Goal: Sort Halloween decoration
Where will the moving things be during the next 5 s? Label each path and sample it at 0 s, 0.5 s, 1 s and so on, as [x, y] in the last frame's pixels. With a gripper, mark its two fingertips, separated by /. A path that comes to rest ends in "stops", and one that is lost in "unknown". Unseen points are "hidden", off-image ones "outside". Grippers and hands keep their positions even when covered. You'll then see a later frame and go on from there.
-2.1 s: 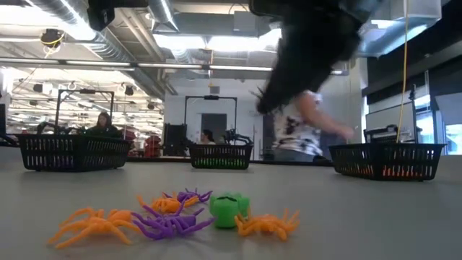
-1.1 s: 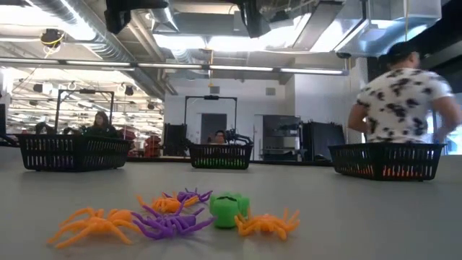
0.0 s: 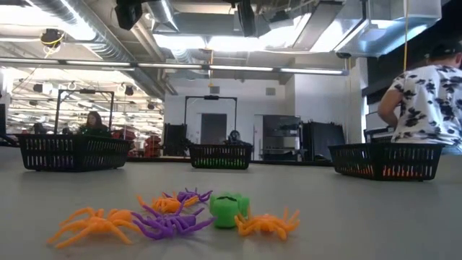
small purple toy spider: hidden hidden hidden hidden hidden [119, 42] [79, 82] hidden hidden hidden hidden
purple toy spider: [188, 197] [188, 197] [188, 197] [188, 197] [188, 197] [188, 197] [188, 197] [188, 197] [188, 197] [195, 194] [210, 192]
robot's left gripper: outside outside outside outside outside [104, 64]/[104, 64] [76, 85]/[80, 81] [141, 19]/[142, 4] outside stops
robot's right gripper: outside outside outside outside outside outside outside/[194, 2] outside/[210, 22] [193, 104]/[203, 130] [191, 193]/[204, 196] [209, 198]/[214, 198]

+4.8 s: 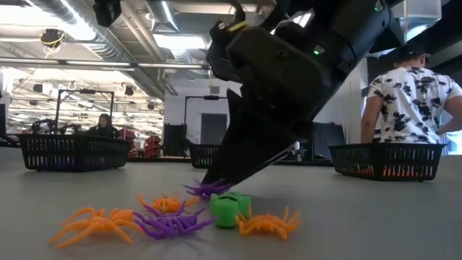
purple toy spider: [207, 190] [214, 195] [210, 195] [191, 194] [186, 194] [184, 196] [187, 195] [189, 194] [181, 193] [181, 136] [182, 55]
orange toy spider: [267, 225] [267, 225] [266, 224] [259, 224] stops
orange toy spider: [168, 204] [168, 204] [167, 204] [161, 204] stops
orange toy spider: [99, 225] [99, 225] [97, 225] [88, 225] [84, 225] [84, 225] [84, 225] [84, 225] [84, 225] [89, 225] [89, 225]
purple toy spider: [173, 222] [173, 222] [172, 222] [164, 222] stops
robot's left gripper: outside outside outside [154, 6]/outside [155, 9]/outside [155, 9]/outside [155, 9]/outside [155, 9]/outside [155, 9]/outside [155, 10]/outside [156, 19]/[159, 1]
robot's right gripper: [207, 201]/[215, 199] [197, 165]/[200, 167] [219, 194]/[225, 195] [203, 196]/[212, 196] [203, 194]/[207, 194] [198, 178]/[198, 178] [196, 143]/[197, 144] [190, 195]/[199, 201] [201, 208]/[202, 208] [195, 135]/[195, 135] [193, 54]/[193, 54]

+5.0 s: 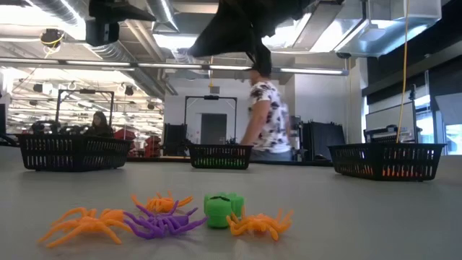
purple toy spider: [182, 55] [179, 38] [179, 38] [180, 38] [167, 43] [107, 83] hidden hidden hidden hidden hidden
green monster toy: [224, 210] [224, 210] [224, 210] [224, 210] [224, 210] [224, 210] [224, 210] [224, 210] [224, 205] [223, 198] [215, 194]
robot's left gripper: [156, 19]/[159, 1] [174, 47]/[181, 23] [183, 54]/[192, 29] [187, 43]/[188, 41] [176, 52]/[176, 52] [107, 87]/[108, 87] [90, 93]/[96, 88] [141, 15]/[142, 3] outside outside outside
robot's right gripper: [193, 54]/[193, 54] [189, 44]/[189, 44] [189, 43]/[189, 43] [189, 44]/[189, 44] [189, 23]/[198, 43] [208, 15]/[218, 40] [209, 12]/[218, 38] outside/[227, 8] [230, 16]/[229, 73] [204, 165]/[209, 178] [233, 217]/[236, 206]

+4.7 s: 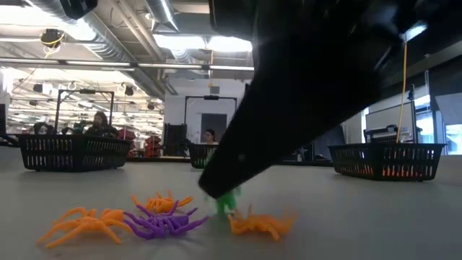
green monster toy: [223, 196] [210, 193] [196, 190] [189, 188] [190, 188] [197, 100] [220, 100] hidden hidden hidden hidden
robot's right gripper: [203, 198]/[211, 197] [222, 210]/[228, 201] [180, 162]/[195, 164] [177, 208]/[188, 201] [194, 197]/[195, 197] [196, 84]/[199, 85] [226, 106]/[228, 108] [226, 95]/[233, 102] [265, 46]/[258, 63] [360, 90]/[307, 112] [310, 249]/[277, 228]

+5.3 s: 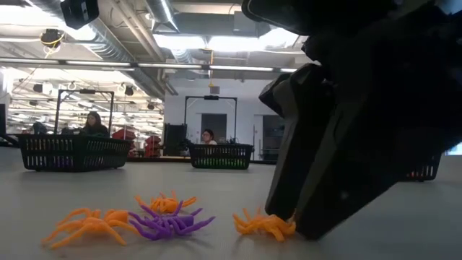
orange toy spider: [268, 224] [271, 214] [307, 96] [364, 83] [387, 156] [390, 171] stops
orange toy spider: [165, 204] [165, 204] [167, 204] [167, 204] [167, 204] [167, 204] [167, 204] [167, 204] [167, 204] [165, 200] [176, 181]
robot's right gripper: [301, 243]/[276, 227] [305, 241]/[303, 240] [304, 85]/[304, 86] [378, 77]/[378, 77] [368, 92]/[371, 99] [295, 16]/[291, 40] [256, 35]/[241, 71] [190, 99]/[186, 123] [194, 198]/[194, 192] [185, 224]/[187, 215] [183, 191]/[183, 191]

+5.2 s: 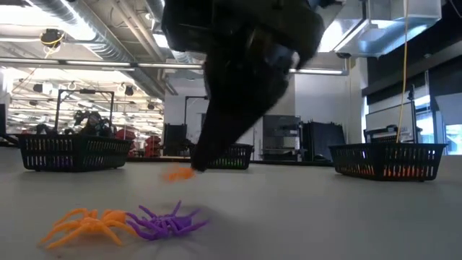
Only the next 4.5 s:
orange toy spider: [180, 174] [240, 66] [347, 123] [370, 170] stops
orange toy spider: [90, 226] [90, 226] [90, 226] [90, 226] [90, 226] [90, 226] [90, 226] [90, 226] [95, 224] [123, 202]
robot's left gripper: outside outside outside outside outside [57, 117]/[16, 94] [122, 123]/[95, 114] [115, 162]/[82, 158] [114, 230]/[82, 237] [135, 202]/[118, 207]
robot's right gripper: [197, 170]/[197, 170] [248, 69]/[248, 69] [360, 113]/[360, 113] [365, 101]/[367, 109] [333, 69]/[335, 81] stops

